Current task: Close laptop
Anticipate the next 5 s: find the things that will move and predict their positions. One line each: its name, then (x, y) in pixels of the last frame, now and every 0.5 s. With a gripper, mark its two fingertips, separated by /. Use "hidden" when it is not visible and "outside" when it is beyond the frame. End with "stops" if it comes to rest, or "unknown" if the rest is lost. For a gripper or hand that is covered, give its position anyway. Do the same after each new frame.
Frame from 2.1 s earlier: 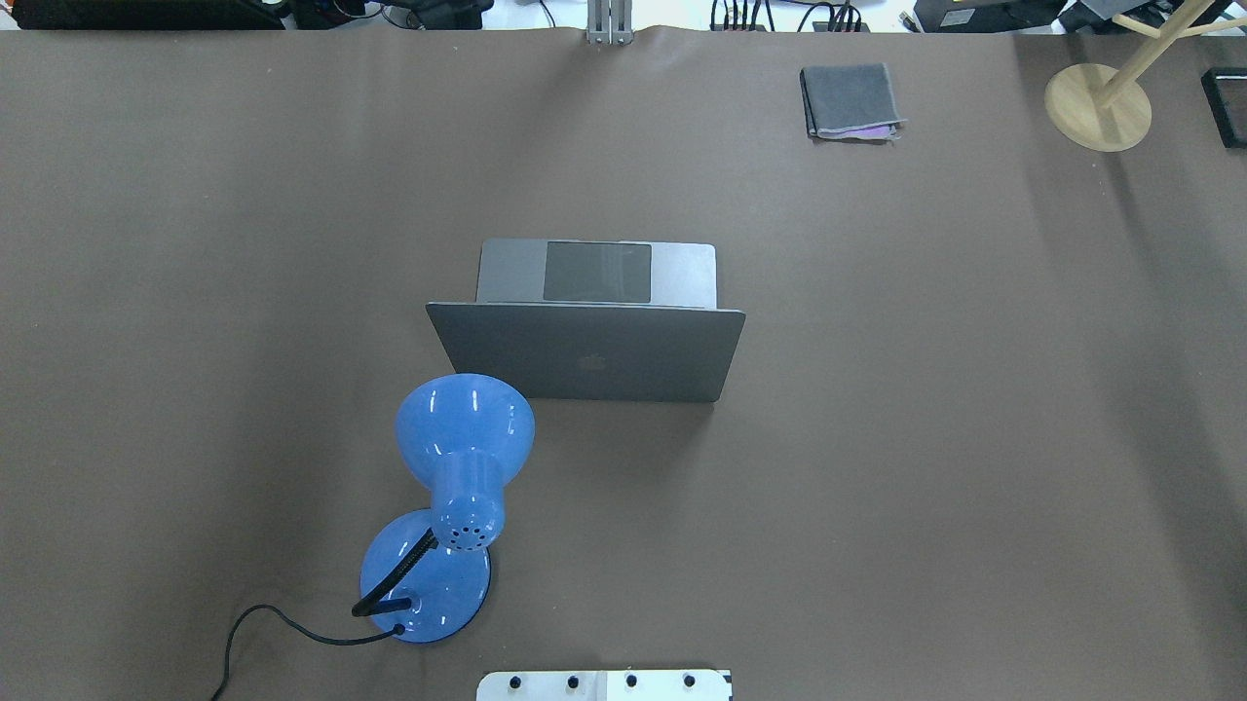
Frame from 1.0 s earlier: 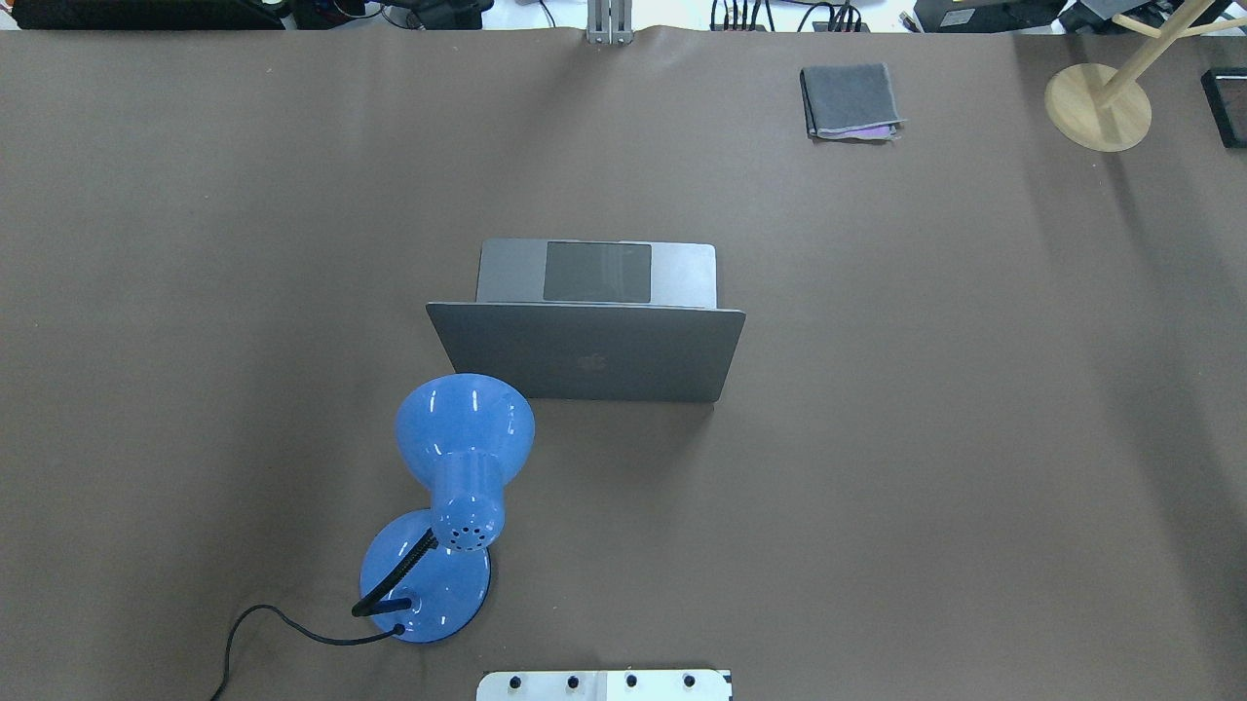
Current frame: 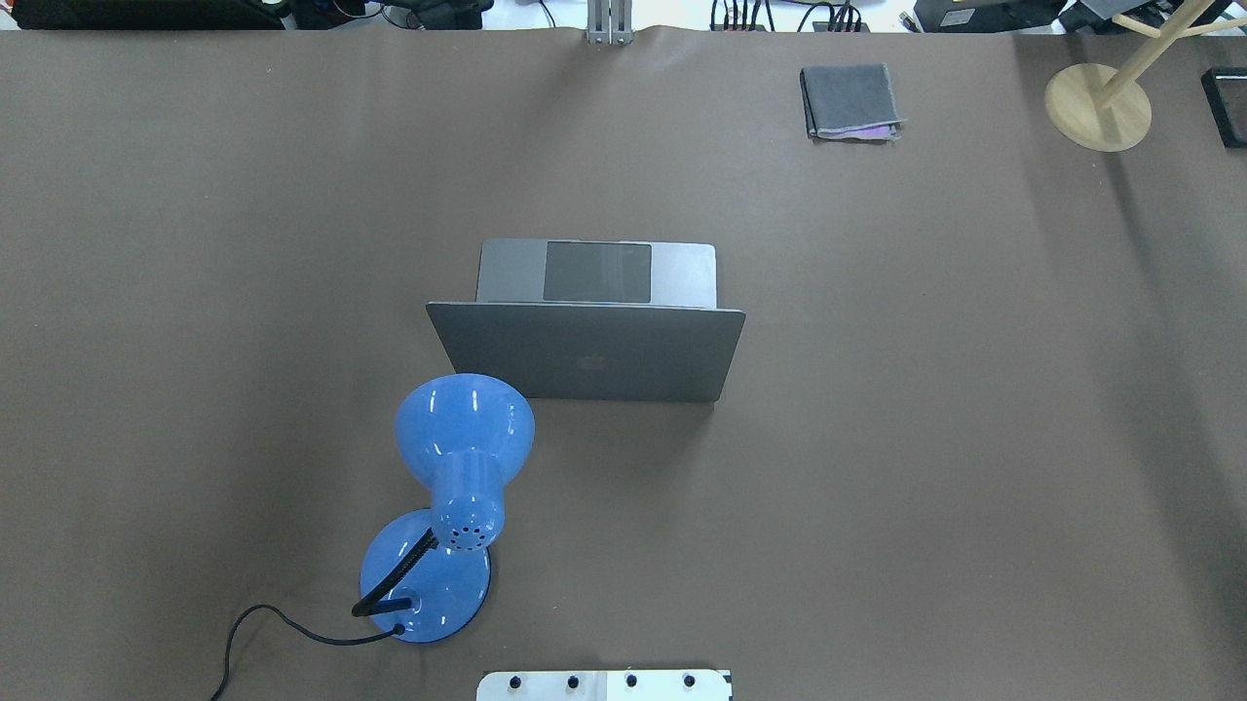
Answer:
robot's left gripper: outside outside outside outside (74, 234)/(104, 244) (194, 321)/(194, 321) (289, 368)/(289, 368) (392, 365)/(392, 365) (427, 371)/(427, 371) (435, 371)/(435, 371) (443, 366)/(443, 366)
robot's right gripper: outside outside outside (1185, 321)/(1240, 316) (1105, 364)/(1132, 367) (1027, 411)/(1027, 411) (885, 425)/(885, 425) (779, 429)/(779, 429) (727, 426)/(727, 426) (720, 378)/(720, 378) (715, 347)/(715, 347)

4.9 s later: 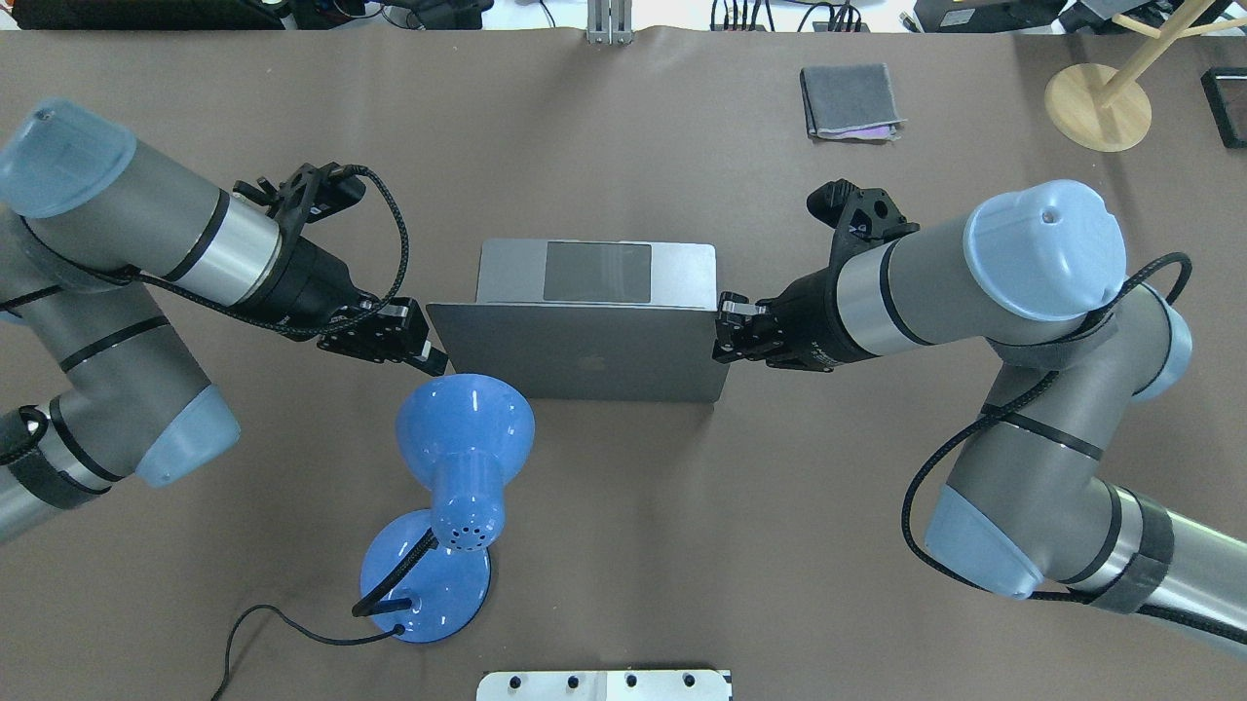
robot's left gripper: (441, 368)/(441, 368) (454, 357)/(454, 357) (456, 320)/(456, 320) (463, 273)/(463, 273) (469, 246)/(469, 246) (476, 230)/(476, 230) (473, 237)/(473, 237) (476, 235)/(476, 235) (430, 220)/(449, 220) (236, 185)/(300, 200) outside/(50, 193)
robot's right gripper: (717, 353)/(717, 353) (711, 326)/(711, 326) (715, 308)/(715, 308) (706, 283)/(706, 283) (707, 268)/(707, 268) (713, 262)/(713, 262) (721, 262)/(721, 262) (726, 245)/(726, 245) (796, 214)/(796, 214) (909, 197)/(947, 205) (1086, 219)/(1154, 218)

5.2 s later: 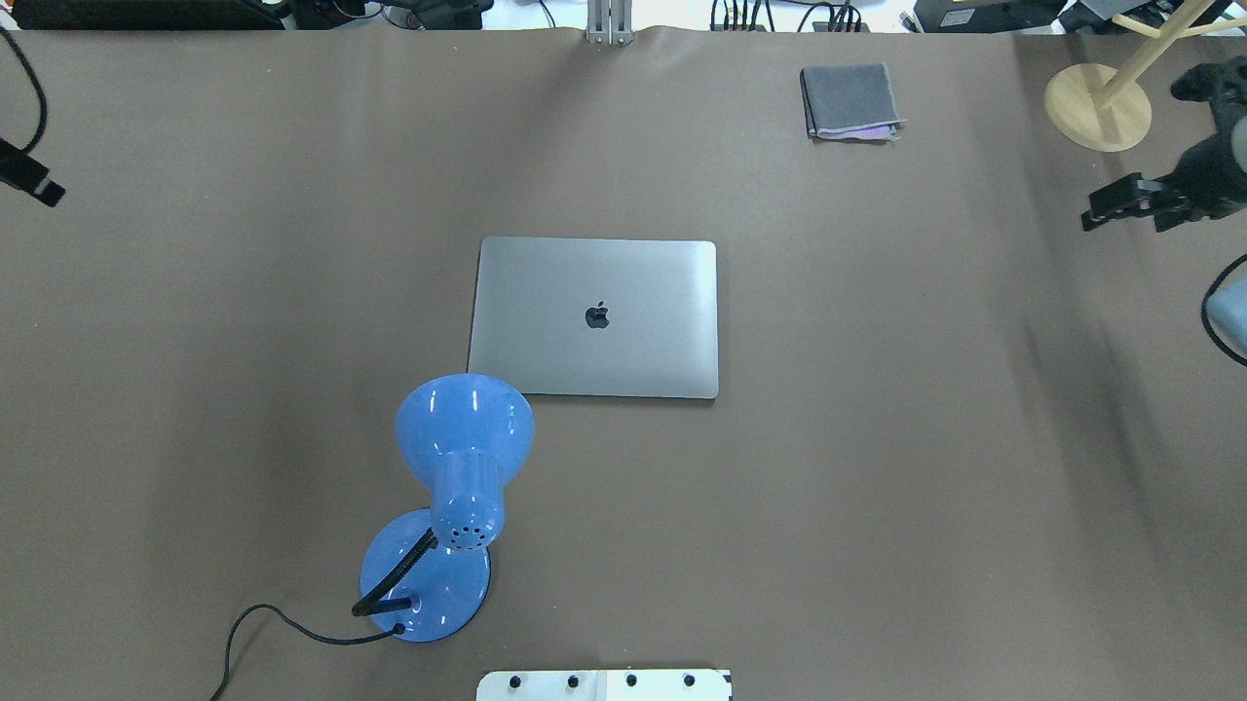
robot's right gripper: (1154, 236)/(1224, 230) outside outside outside outside outside stops

